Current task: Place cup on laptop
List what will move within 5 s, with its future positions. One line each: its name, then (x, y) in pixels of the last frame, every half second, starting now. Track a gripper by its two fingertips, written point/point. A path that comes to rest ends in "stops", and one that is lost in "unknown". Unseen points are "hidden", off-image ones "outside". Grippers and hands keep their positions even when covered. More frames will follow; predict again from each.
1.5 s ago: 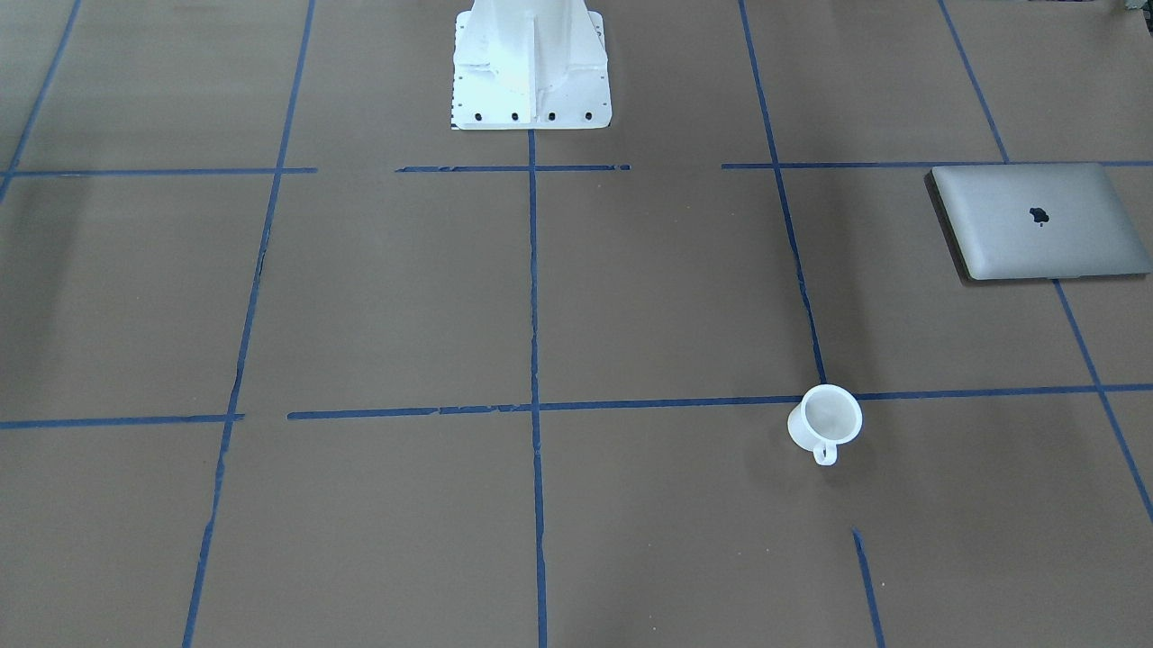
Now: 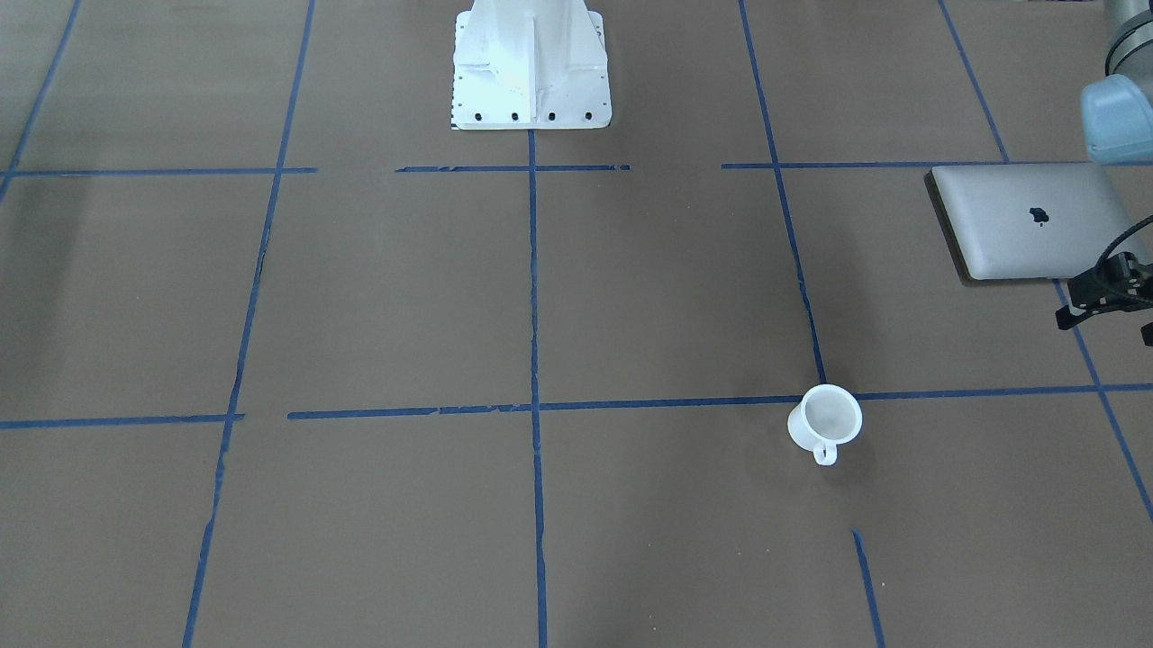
white cup: (825, 421) (825, 421) (825, 421) (825, 421) (825, 421) (825, 421) (825, 421) (827, 420) (848, 398) (898, 347) (948, 297)
robot's left gripper: (1142, 338)/(1064, 323) (1035, 362)/(958, 347) (962, 439)/(885, 429) (904, 474)/(831, 466) (871, 477)/(801, 469) (867, 475)/(799, 467) (862, 469)/(796, 460) (846, 467)/(800, 461) (826, 457)/(815, 455) (874, 435)/(862, 434) (946, 358)/(934, 357)

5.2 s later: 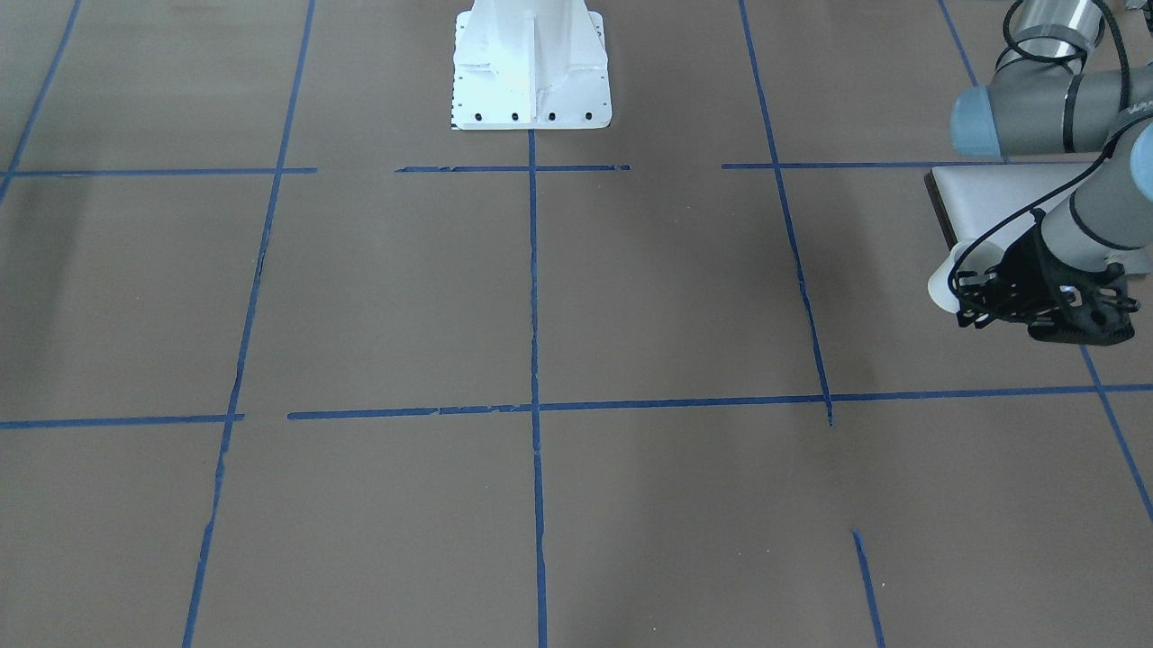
white cup: (964, 281) (993, 252) (1023, 224) (1052, 196) stops
robot's left gripper: (971, 324)/(959, 323) (1033, 237)/(1023, 236) (1051, 227)/(1041, 227) (1055, 231)/(1045, 230) (1086, 236)/(1037, 232) outside/(1096, 265) outside outside stops

